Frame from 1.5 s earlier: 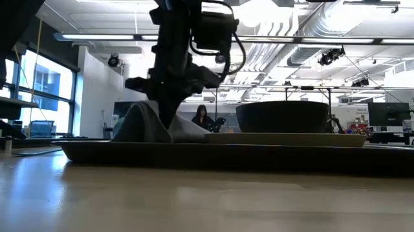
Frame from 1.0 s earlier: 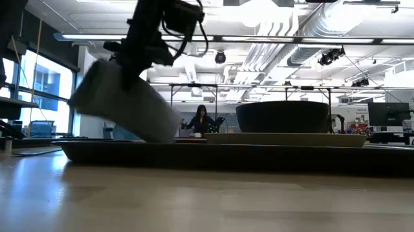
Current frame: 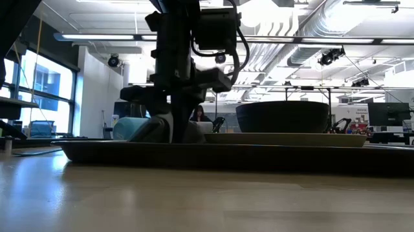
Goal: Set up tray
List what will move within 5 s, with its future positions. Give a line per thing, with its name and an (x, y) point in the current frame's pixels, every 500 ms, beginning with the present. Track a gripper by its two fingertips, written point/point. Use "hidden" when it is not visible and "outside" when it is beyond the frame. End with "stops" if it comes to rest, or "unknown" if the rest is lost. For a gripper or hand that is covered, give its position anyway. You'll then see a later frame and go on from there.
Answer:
gray cloth napkin: (165, 133) (166, 136) (168, 138) (169, 140) (148, 141) (144, 142) (144, 142) (144, 142) (144, 142) (141, 143) (139, 144)
dark serving tray: (239, 157) (239, 157) (239, 157) (239, 157) (220, 157) (217, 157) stops
beige plate: (285, 140) (285, 140) (285, 140) (285, 140) (264, 140) (259, 140) stops
dark bowl: (283, 119) (283, 119) (283, 119) (283, 119) (263, 119) (259, 119) stops
robot's left gripper: (163, 142)/(176, 141) (163, 103)/(178, 99) (172, 111)/(178, 111) (161, 141)/(163, 143) (139, 143)/(139, 145) (123, 142)/(123, 144) (115, 141)/(114, 143) (118, 130)/(118, 131) (146, 101)/(145, 98) (140, 137)/(140, 136) (143, 156)/(144, 155)
robot's right gripper: outside outside outside outside outside outside outside/(293, 11) (291, 0)/(293, 15) (268, 7)/(270, 20) (248, 2)/(249, 16) (249, 2)/(250, 16)

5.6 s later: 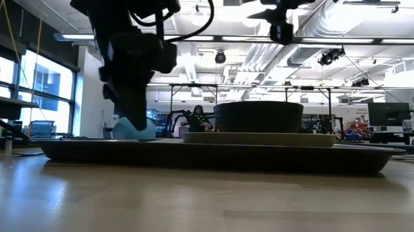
gray cloth napkin: (139, 144) (139, 144) (139, 144) (139, 144) (137, 143) (126, 140) (119, 142) stops
robot's left gripper: (140, 129)/(142, 127) (137, 64)/(138, 59) (130, 21)/(131, 13) (139, 62)/(141, 56) (133, 144)/(134, 143) (153, 155)/(154, 155) (128, 134)/(128, 132) (109, 114)/(110, 113) (119, 117)/(120, 117) (103, 86)/(104, 86) (97, 143)/(98, 143)
robot's right gripper: (244, 3)/(245, 16) (200, 18)/(203, 28) (157, 73)/(162, 80) (152, 119)/(157, 124) (166, 142)/(171, 144) (166, 141)/(171, 143) (164, 141)/(169, 143) (150, 131)/(155, 132) (157, 131)/(162, 132) (183, 82)/(187, 86) (241, 53)/(245, 58)

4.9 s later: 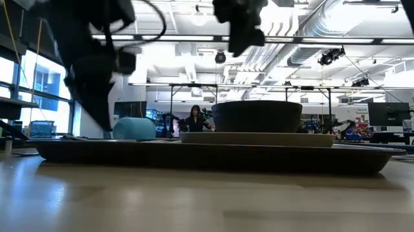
gray cloth napkin: (119, 142) (115, 143) (115, 143) (115, 143) (115, 143) (109, 144) (106, 145) stops
dark serving tray: (214, 157) (205, 157) (205, 157) (206, 157) (206, 157) (215, 163) (215, 166) stops
beige plate: (257, 140) (253, 140) (253, 140) (253, 140) (252, 140) (262, 139) (278, 141) (288, 141) stops
dark bowl: (257, 119) (253, 119) (253, 119) (253, 119) (253, 119) (261, 111) (278, 107) (289, 106) stops
robot's left gripper: (107, 129)/(108, 129) (83, 147)/(83, 147) (110, 94)/(111, 92) (115, 81)/(115, 79) (113, 76)/(113, 74) (111, 76)/(112, 74) (111, 76)/(111, 74) (109, 76)/(110, 75) (108, 77)/(109, 75) (109, 77)/(110, 75) (125, 48)/(126, 44)
robot's right gripper: (233, 52)/(236, 58) (263, 70)/(269, 76) (313, 111)/(321, 114) (311, 125)/(322, 130) (304, 144)/(315, 150) (335, 151)/(340, 153) (338, 154)/(340, 155) (343, 144)/(355, 150) (366, 121)/(388, 129) (374, 139)/(384, 140) (387, 155)/(404, 158)

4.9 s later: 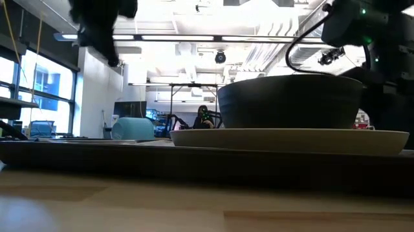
gray cloth napkin: (105, 145) (102, 145) (96, 145) (96, 145) (96, 145) (98, 145) (105, 145) stops
beige plate: (289, 141) (279, 141) (265, 141) (264, 141) (264, 141) (267, 141) (283, 141) (297, 141) (292, 141) stops
dark bowl: (290, 106) (282, 107) (268, 107) (268, 107) (267, 107) (271, 109) (289, 111) (304, 112) (299, 112) stops
robot's left gripper: (115, 65)/(116, 62) outside outside outside outside outside (165, 20)/(165, 17) stops
robot's right gripper: (389, 150)/(405, 153) (373, 154)/(388, 158) (362, 150)/(379, 156) (354, 133)/(371, 141) (346, 145)/(363, 152) (336, 153)/(349, 158) (324, 153)/(328, 155) (324, 152)/(331, 155) (316, 128)/(322, 132) (322, 107)/(326, 113) (326, 95)/(329, 102)

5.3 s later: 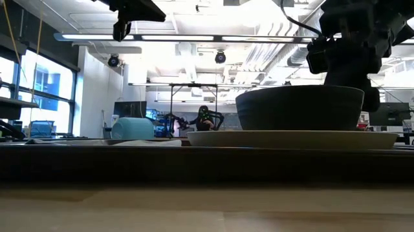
dark bowl: (299, 112) (304, 102) (263, 118) (288, 110) (284, 110) (283, 113) (283, 113) (281, 113) stops
robot's left gripper: (164, 21)/(165, 18) (164, 21)/(165, 17) (165, 20)/(166, 16) (165, 20)/(166, 16) (165, 20)/(166, 16) (165, 20)/(166, 16) (165, 20)/(166, 16) (165, 20)/(166, 16) (164, 21)/(165, 17) (147, 56)/(149, 53) (152, 83)/(154, 81)
robot's right gripper: (322, 97)/(324, 103) (305, 110)/(306, 112) (279, 105)/(280, 106) (295, 113)/(295, 114) (290, 103)/(291, 105) (290, 97)/(296, 107) (293, 132)/(296, 134) (299, 149)/(301, 151) (316, 144)/(317, 146) (303, 92)/(304, 94) (298, 70)/(299, 73)

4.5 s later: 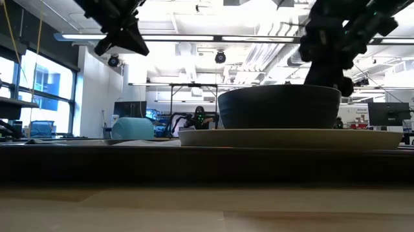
light blue cup: (133, 131) (133, 131) (133, 131) (133, 131) (133, 131) (134, 131) (136, 130) (151, 99) (179, 39) (201, 15) (205, 19)
robot's left gripper: (147, 56)/(149, 53) (152, 83)/(154, 81) (126, 100)/(133, 99) (112, 127)/(115, 127) (114, 138)/(117, 138) (118, 144)/(122, 144) (120, 145)/(121, 145) (138, 109)/(139, 109) (176, 60)/(176, 59) (196, 33)/(196, 32) (202, 36)/(202, 35)
robot's right gripper: (303, 92)/(304, 94) (298, 70)/(299, 73) (293, 73)/(294, 76) (288, 75)/(290, 78) (285, 71)/(287, 74) (286, 68)/(288, 71) (288, 65)/(290, 68) (269, 38)/(270, 40) (252, 21)/(253, 23) (242, 3)/(245, 16) (227, 14)/(232, 28)

